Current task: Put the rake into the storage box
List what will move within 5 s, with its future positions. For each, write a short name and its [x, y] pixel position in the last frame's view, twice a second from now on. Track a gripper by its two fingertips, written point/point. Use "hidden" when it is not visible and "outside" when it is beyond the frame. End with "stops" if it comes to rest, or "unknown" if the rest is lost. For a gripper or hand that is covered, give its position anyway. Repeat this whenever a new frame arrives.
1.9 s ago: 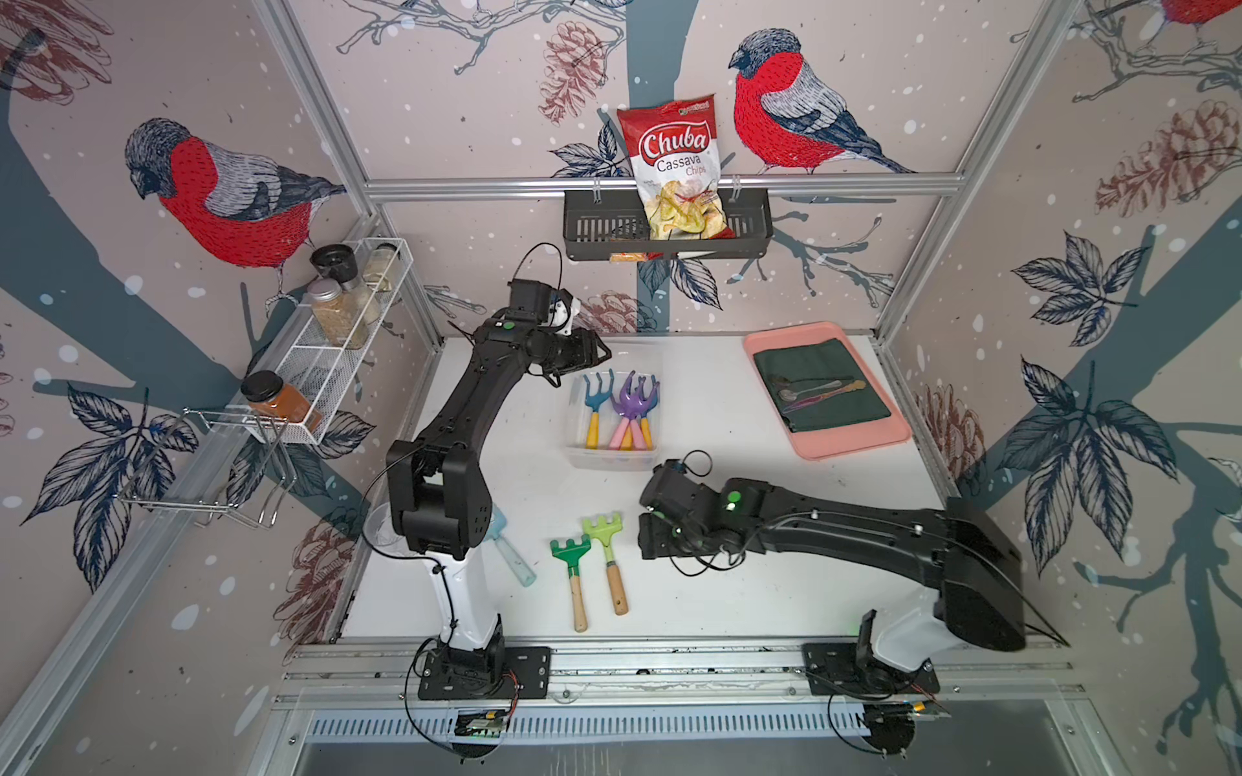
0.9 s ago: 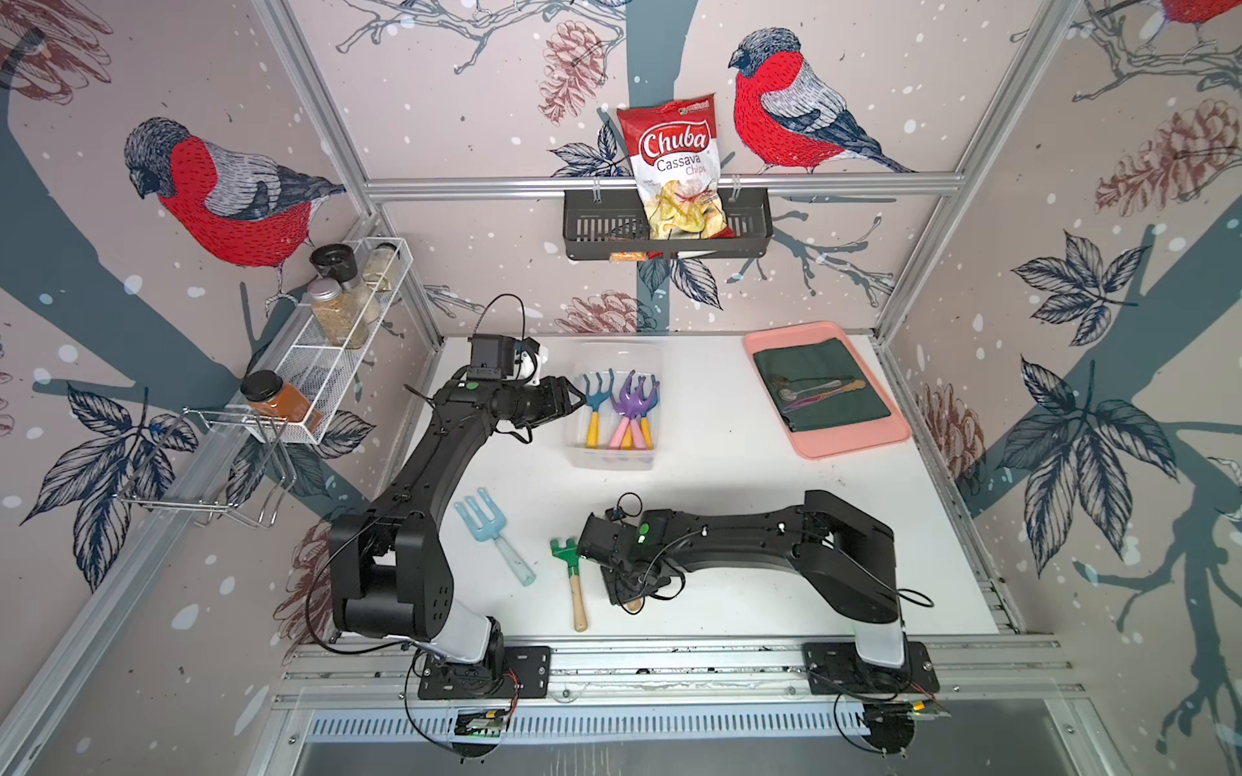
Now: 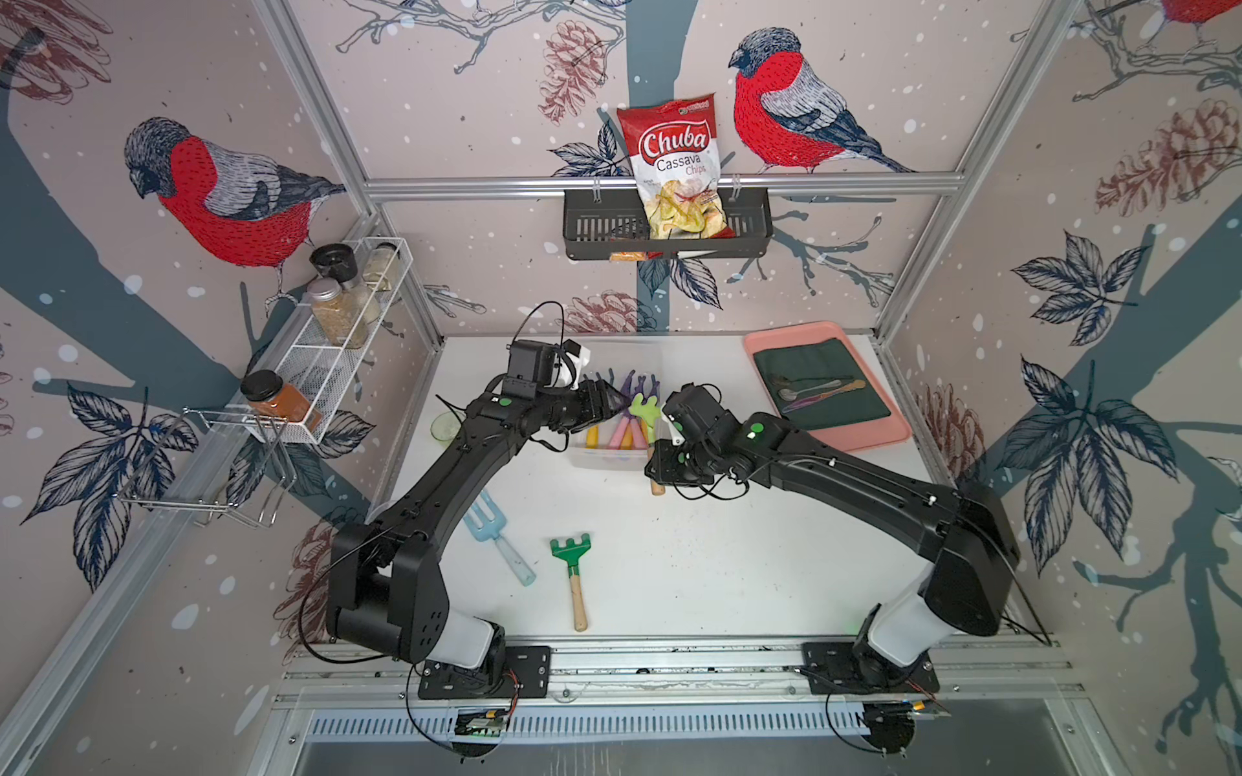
lime green rake with wooden handle: [650, 442] [639, 423] [637, 423] [613, 392] [606, 385] [605, 388] [605, 397] stops
dark green rake with wooden handle: [574, 578] [574, 578] [574, 578] [574, 578] [574, 578] [574, 578] [574, 578] [574, 578] [574, 578] hidden [615, 553]
robot's left gripper: [609, 411]/[629, 402] [634, 420]/[648, 414] [645, 410]/[649, 408] [618, 381]/[623, 380] [609, 376]/[614, 374] [608, 384]/[613, 383] [605, 385]/[616, 382] [597, 351]/[622, 343] [566, 386]/[594, 375] [549, 417]/[578, 406] [551, 421]/[579, 409]
robot's right gripper: [646, 472]/[657, 473] [632, 454]/[644, 454] [630, 457]/[650, 456] [659, 458]/[695, 460] [679, 465]/[714, 471] [679, 466]/[713, 472] [680, 469]/[714, 476] [651, 511]/[687, 512] [571, 570]/[610, 561] [567, 608]/[591, 598] [591, 597]/[601, 593]

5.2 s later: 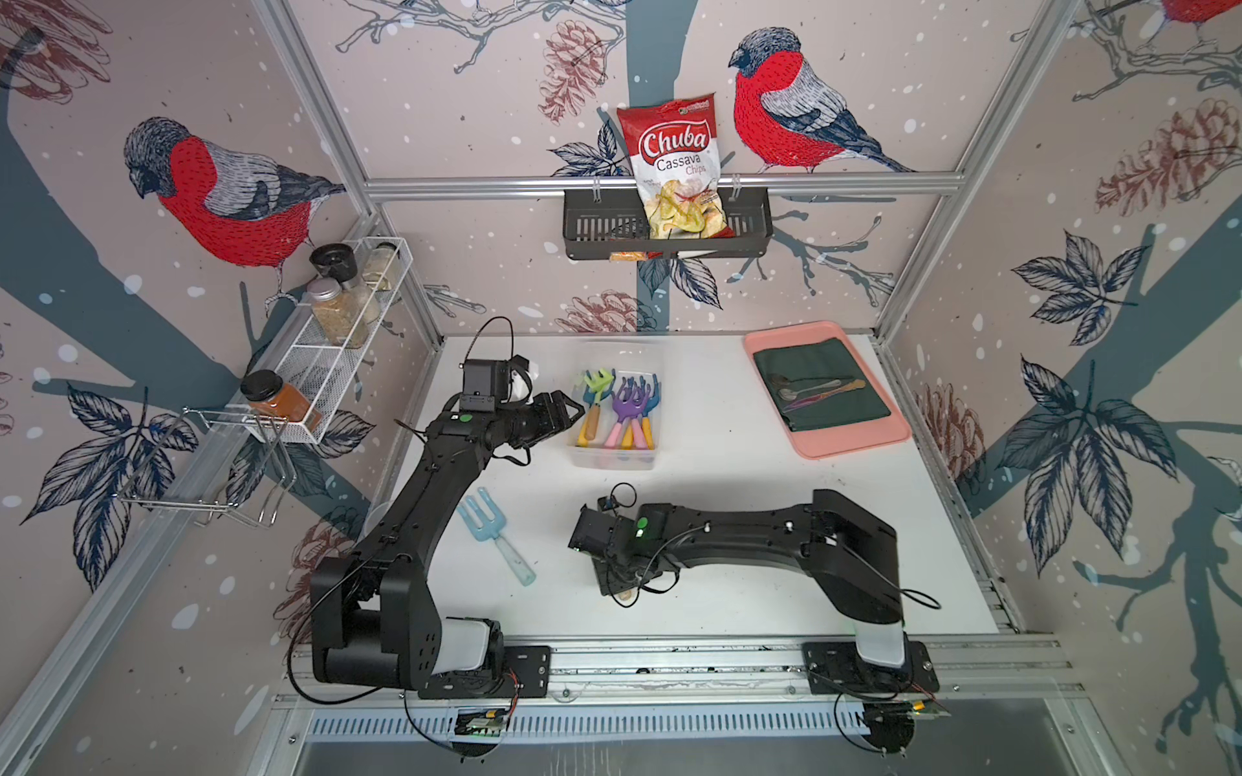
dark green rake with wooden handle: [615, 553] [637, 481] [642, 464] [637, 460] [619, 394] [613, 394] [609, 405] stops
robot's left gripper: [557, 424]/[583, 411] [602, 429]/[624, 417] [631, 465]/[651, 455] [648, 454]/[652, 452] [626, 392]/[632, 389] [615, 393]/[621, 390] [612, 405]/[620, 402] [600, 397]/[624, 389] [542, 370]/[569, 356] [500, 407]/[525, 390] [500, 415]/[524, 398]
robot's right gripper: [610, 579]/[621, 575] [635, 507]/[644, 507] [637, 491]/[646, 491] [630, 483]/[643, 483] [638, 484]/[675, 484] [666, 492]/[702, 494] [670, 497]/[705, 500] [666, 499]/[701, 502] [586, 535]/[624, 527] [501, 575]/[535, 554] [524, 573]/[537, 564]

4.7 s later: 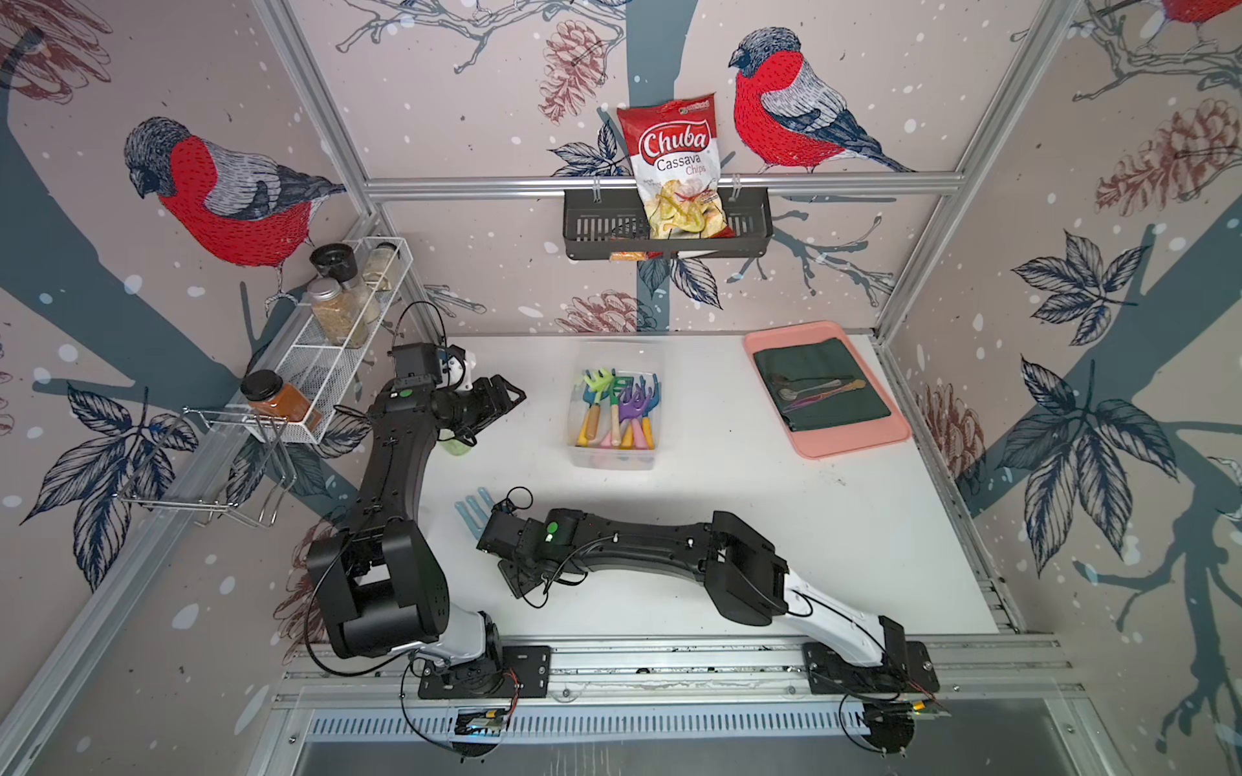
light blue garden fork: [495, 533] [506, 524] [574, 473] [615, 441] [631, 429] [636, 424] [634, 414] [626, 400] [624, 389] [636, 395] [642, 406]
robot's left gripper: [498, 413]/[523, 396] [502, 416]/[526, 398] [544, 402]/[565, 386] [593, 417]/[614, 404] [606, 419]/[627, 406] [608, 421]/[629, 409] [627, 418]/[640, 410] [638, 400]/[640, 398] [628, 380]/[631, 378] [646, 391]/[649, 389] [640, 396]/[655, 388]
robot's right gripper: [511, 580]/[537, 562] [528, 570]/[539, 562] [590, 532]/[604, 526] [618, 490]/[632, 486] [628, 477]/[642, 474] [643, 473]/[657, 471] [627, 472]/[641, 471] [616, 465]/[654, 461] [678, 462]/[722, 466] [710, 458]/[751, 468] [712, 457]/[753, 467]

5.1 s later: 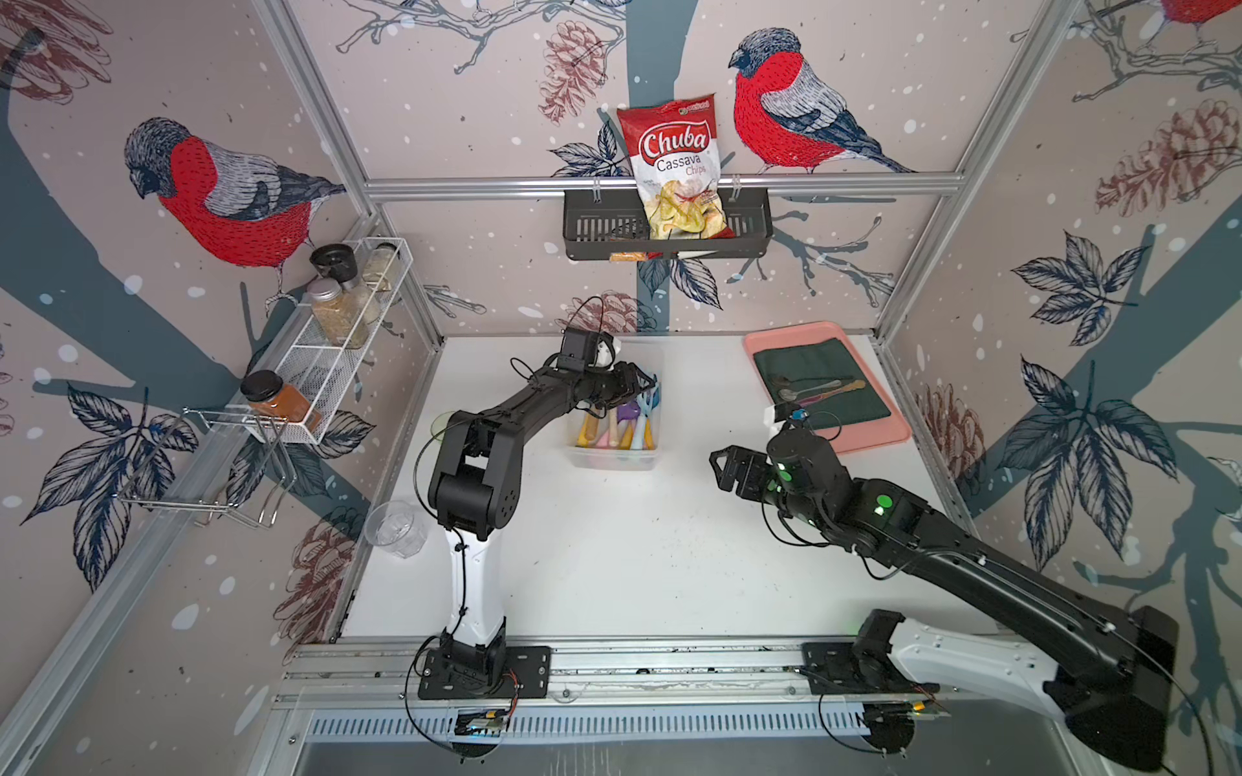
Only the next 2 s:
robot's left gripper: [637, 393]/[654, 384] [578, 376]/[612, 362] [480, 431]/[525, 417] [459, 444]/[505, 427] [469, 454]/[517, 443]
robot's right gripper: [712, 457]/[752, 467] [743, 439]/[787, 455] [833, 446]/[885, 469] [866, 446]/[914, 475] [847, 437]/[896, 458]

